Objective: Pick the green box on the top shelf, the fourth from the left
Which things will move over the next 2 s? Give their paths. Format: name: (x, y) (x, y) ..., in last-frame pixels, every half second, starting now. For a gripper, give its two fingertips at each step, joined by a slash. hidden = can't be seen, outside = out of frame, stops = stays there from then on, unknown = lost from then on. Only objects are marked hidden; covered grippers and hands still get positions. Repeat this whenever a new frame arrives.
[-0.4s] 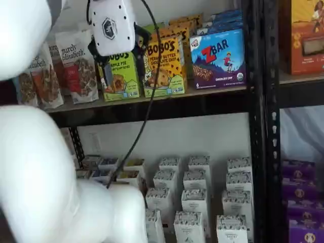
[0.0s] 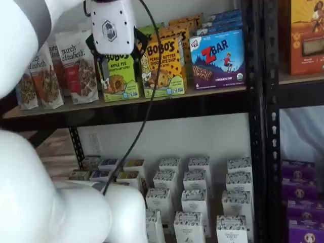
white gripper with black fingers: (105, 81)/(139, 76) (105, 79)/(138, 75) (104, 74)/(134, 71) (100, 66)/(130, 63) (97, 58)/(126, 54)

